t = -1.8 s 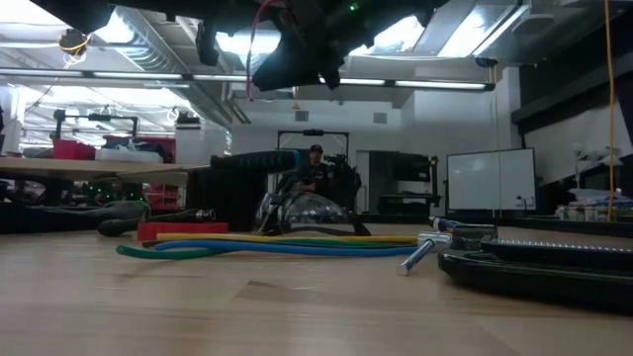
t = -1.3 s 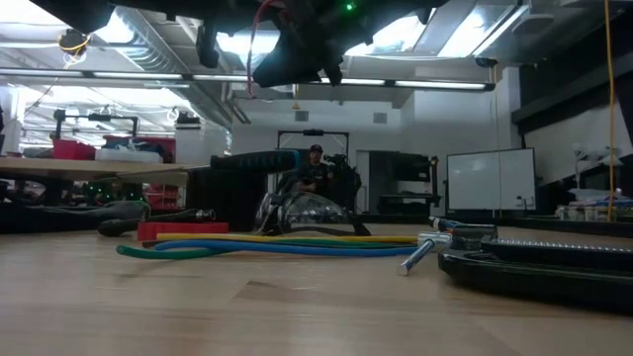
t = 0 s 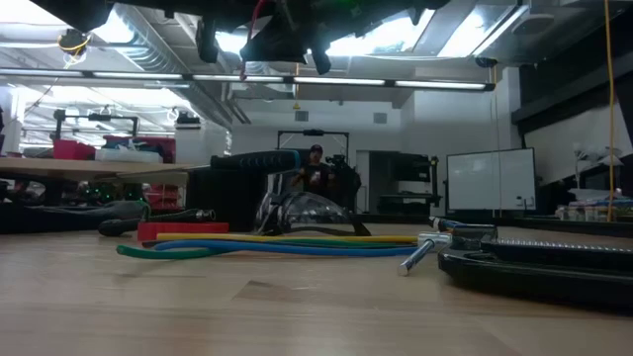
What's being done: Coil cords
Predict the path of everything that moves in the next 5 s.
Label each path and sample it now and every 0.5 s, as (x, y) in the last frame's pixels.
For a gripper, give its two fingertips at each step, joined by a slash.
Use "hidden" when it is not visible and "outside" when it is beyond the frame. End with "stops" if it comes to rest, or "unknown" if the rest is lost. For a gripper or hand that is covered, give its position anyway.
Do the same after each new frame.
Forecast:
black spool: (283, 12) (283, 16) (275, 28) (282, 77) (273, 48) (271, 32) (271, 26) (271, 26) (280, 6) (298, 6) (318, 12)
red cord: (256, 20) (261, 23) (266, 35) (283, 77) (288, 84) (274, 44) (266, 26) (275, 108) (275, 133) (283, 139) (294, 145)
robot's left gripper: (282, 3)/(282, 3) (282, 10)/(282, 10) (274, 50)/(274, 50) (263, 78)/(263, 78) (253, 52)/(253, 52) (256, 24)/(256, 24) (256, 32)/(256, 32) (255, 32)/(255, 32) outside outside outside
robot's right gripper: (247, 59)/(247, 59) (240, 51)/(240, 51) (265, 54)/(265, 54) (282, 54)/(282, 54) (342, 103)/(342, 103) (336, 30)/(336, 30) outside outside outside outside outside/(403, 3)

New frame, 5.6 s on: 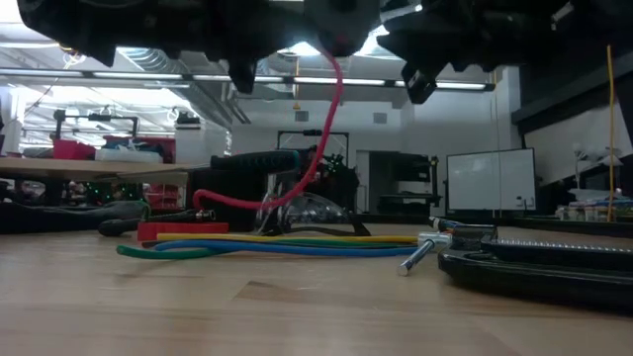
black spool: (341, 20) (339, 25) (342, 23) (341, 23) (341, 24) (341, 24) (342, 17) (341, 5) (340, 4) (339, 6) (337, 9)
robot's left gripper: (316, 32)/(316, 32) (315, 39)/(315, 39) (316, 33)/(316, 33) (315, 35)/(315, 35) (315, 36)/(315, 36) (315, 37)/(315, 37) (316, 29)/(316, 29) (317, 17)/(317, 17) (317, 18)/(317, 16) (318, 35)/(318, 18) (306, 37)/(309, 25)
robot's right gripper: (382, 34)/(376, 46) (372, 19)/(364, 32) (373, 17)/(365, 30) (391, 36)/(381, 51) (373, 68)/(367, 79) (368, 34)/(361, 47) (358, 22)/(352, 35) (361, 21)/(359, 26) (360, 23)/(360, 24) (358, 27)/(357, 27) (362, 46)/(362, 46)

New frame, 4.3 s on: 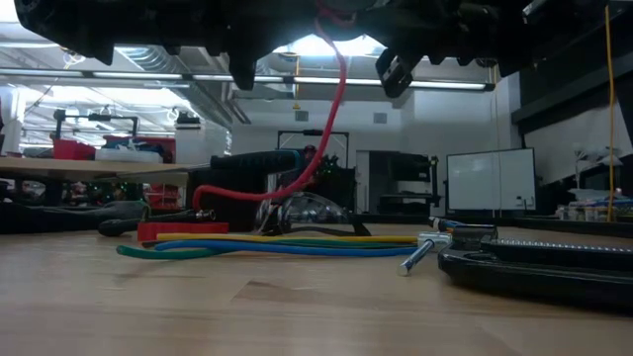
black spool: (340, 5) (338, 8) (336, 11) (334, 12) (332, 3) (330, 1) (331, 10) (335, 45) (336, 78) hidden hidden
red cord: (311, 150) (306, 149) (302, 147) (295, 142) (276, 116) (273, 112) (277, 111) (287, 91) (289, 75) (271, 89) (254, 103)
robot's left gripper: (318, 30)/(318, 20) (311, 41)/(313, 29) (303, 52)/(306, 39) (302, 58)/(305, 45) (306, 67)/(309, 55) (310, 77)/(314, 66) (309, 75)/(309, 74) (299, 71)/(299, 71) (302, 45)/(302, 45) (297, 62)/(297, 62) (284, 86)/(284, 86)
robot's right gripper: (359, 24)/(359, 24) (358, 34)/(358, 34) (357, 58)/(357, 58) (349, 33)/(349, 33) (347, 14)/(347, 14) (345, 5)/(345, 5) (346, 23)/(346, 23) (357, 69)/(357, 69) (353, 99)/(353, 99) (342, 43)/(342, 43) (380, 5)/(380, 5)

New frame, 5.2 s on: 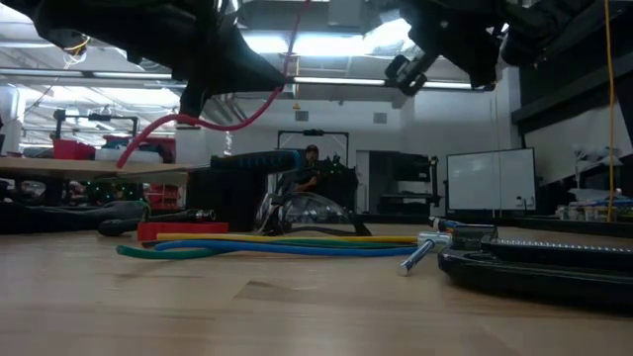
black spool: hidden hidden (366, 130) (338, 138) (330, 110) (354, 57) (396, 8) (397, 2) (400, 2) (402, 10) (404, 18)
red cord: (247, 109) (286, 84) (312, 73) (318, 73) (307, 50) (273, 66) (261, 96) (256, 119) (356, 151) (373, 154) (369, 153)
robot's left gripper: (284, 86)/(284, 86) (291, 55)/(291, 55) (296, 58)/(296, 58) (317, 13)/(317, 13) outside (292, 48)/(292, 48) (271, 88)/(271, 88) (256, 109)/(260, 103) (286, 57)/(292, 32) (306, 37)/(314, 19) (335, 61)/(345, 47)
robot's right gripper: outside (422, 84)/(422, 84) (388, 142)/(388, 142) (356, 143)/(356, 143) (345, 119)/(345, 119) (368, 74)/(368, 74) (428, 35)/(428, 35) (437, 31)/(437, 31) (434, 32)/(434, 32) (417, 41)/(417, 41) (408, 49)/(408, 49)

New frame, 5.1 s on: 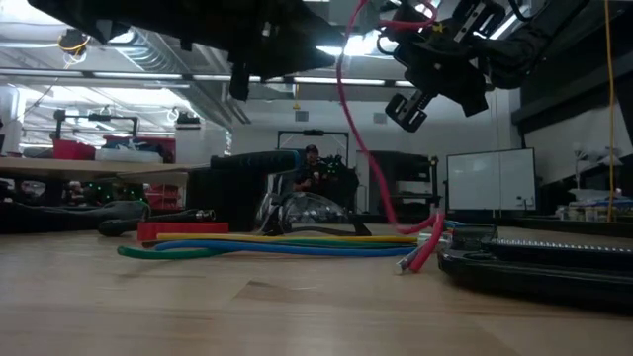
black spool: (405, 20) (380, 56) (362, 67) (354, 43) (351, 41) (348, 40) (348, 40) (354, 65) (354, 110) (330, 102) (313, 72)
red cord: (369, 153) (352, 158) (346, 155) (352, 145) (345, 150) (350, 147) (338, 150) (338, 158) (358, 153) (352, 169) (333, 159)
robot's left gripper: (334, 60)/(344, 46) (327, 28)/(335, 10) (326, 39)/(335, 21) (324, 62)/(333, 46) (323, 70)/(332, 54) (324, 75)/(334, 61) (328, 69)/(329, 67) (326, 63)/(326, 63) (328, 59)/(328, 58) (359, 24)/(359, 24) (369, 7)/(369, 7)
robot's right gripper: (409, 50)/(409, 50) (392, 76)/(392, 76) (376, 92)/(376, 92) (367, 69)/(367, 69) (363, 63)/(363, 63) (361, 62)/(361, 62) (361, 63)/(361, 63) (374, 86)/(374, 86) (369, 125)/(369, 125) (348, 117)/(348, 117) (329, 81)/(329, 81)

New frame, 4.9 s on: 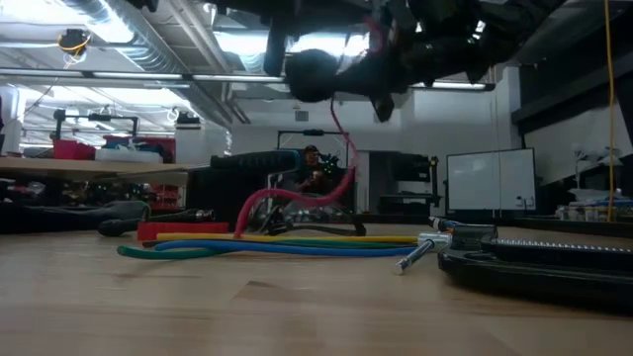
black spool: (313, 75) (313, 57) (318, 57) (364, 40) (398, 61) (398, 67) (402, 106) (390, 103) (384, 86) (377, 76) (373, 80)
red cord: (336, 161) (318, 148) (318, 135) (341, 138) (354, 136) (373, 160) (374, 183) (364, 183) (359, 174) (356, 166) (356, 168)
yellow cord: (295, 238) (295, 223) (297, 214) (295, 229) (295, 238) stops
robot's left gripper: (370, 8)/(370, 8) (347, 40)/(347, 39) (303, 88)/(303, 88) (294, 100)/(294, 100) (294, 100)/(294, 100) (283, 113)/(294, 93) (327, 93)/(337, 81) (349, 84)/(357, 71) (349, 85)/(357, 72) (351, 86)/(357, 77) (352, 83)/(352, 83)
robot's right gripper: (331, 88)/(331, 88) (330, 67)/(330, 67) (337, 71)/(337, 71) (375, 61)/(375, 61) (409, 80)/(409, 80) (405, 86)/(405, 86) (410, 115)/(410, 115) (399, 113)/(399, 113) (388, 99)/(388, 99) (381, 85)/(381, 85) (378, 85)/(376, 88)

